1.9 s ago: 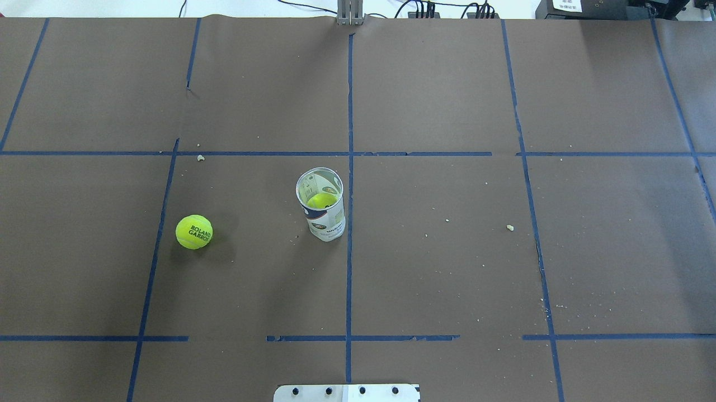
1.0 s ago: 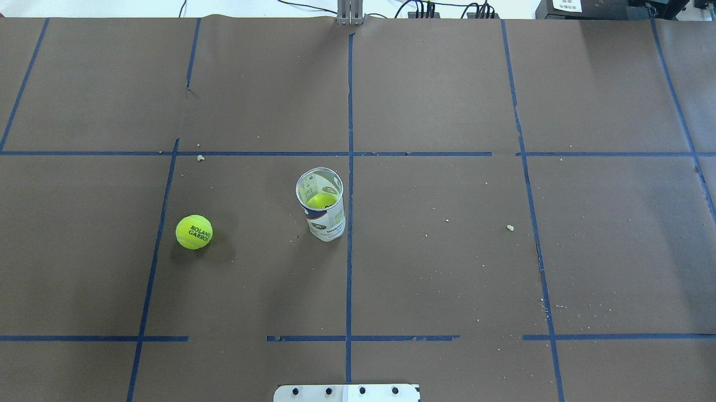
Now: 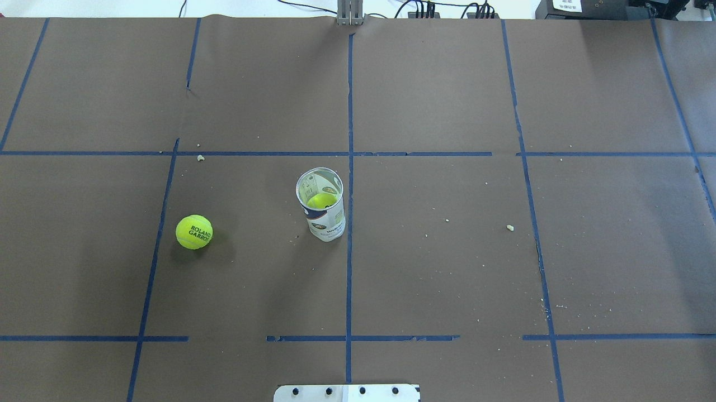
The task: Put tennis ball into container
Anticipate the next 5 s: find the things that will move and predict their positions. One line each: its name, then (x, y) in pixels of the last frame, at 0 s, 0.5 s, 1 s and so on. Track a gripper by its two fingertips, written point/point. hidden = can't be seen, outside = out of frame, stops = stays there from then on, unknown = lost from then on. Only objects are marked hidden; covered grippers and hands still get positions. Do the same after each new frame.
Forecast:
yellow tennis ball: (194, 232) (194, 232) (194, 232) (194, 232) (194, 232) (194, 232) (194, 232) (194, 231) (195, 231) (192, 221) (180, 184)
robot's left gripper: outside outside/(22, 130) (118, 169)/(161, 163) (160, 198)/(203, 192) (170, 212)/(213, 206) (173, 223)/(216, 218) (175, 230)/(217, 225) (175, 232)/(216, 228) (184, 231)/(213, 228) (177, 221)/(209, 218) (167, 187)/(202, 182)

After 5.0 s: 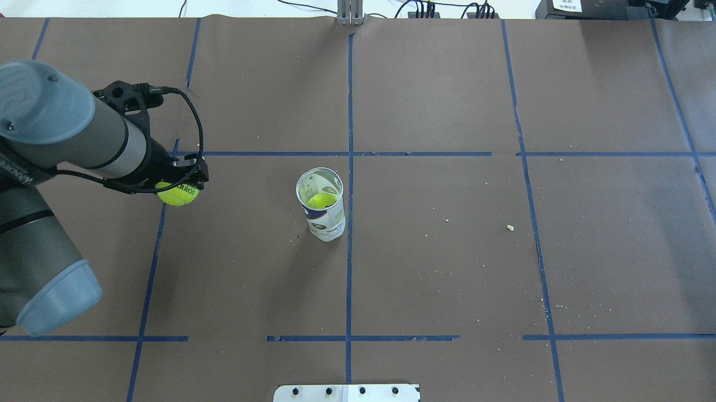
yellow tennis ball: (177, 185) (213, 176) (264, 174) (315, 179) (320, 180) (319, 183) (320, 189) (321, 194) stops
robot's left gripper: (165, 190)/(200, 185) (207, 179)/(245, 171) (266, 179)/(304, 167) (299, 185)/(335, 174) (301, 185)/(337, 173) (297, 185)/(339, 172) (278, 188)/(330, 172) (192, 159)/(245, 156) (43, 103)/(94, 115) outside outside

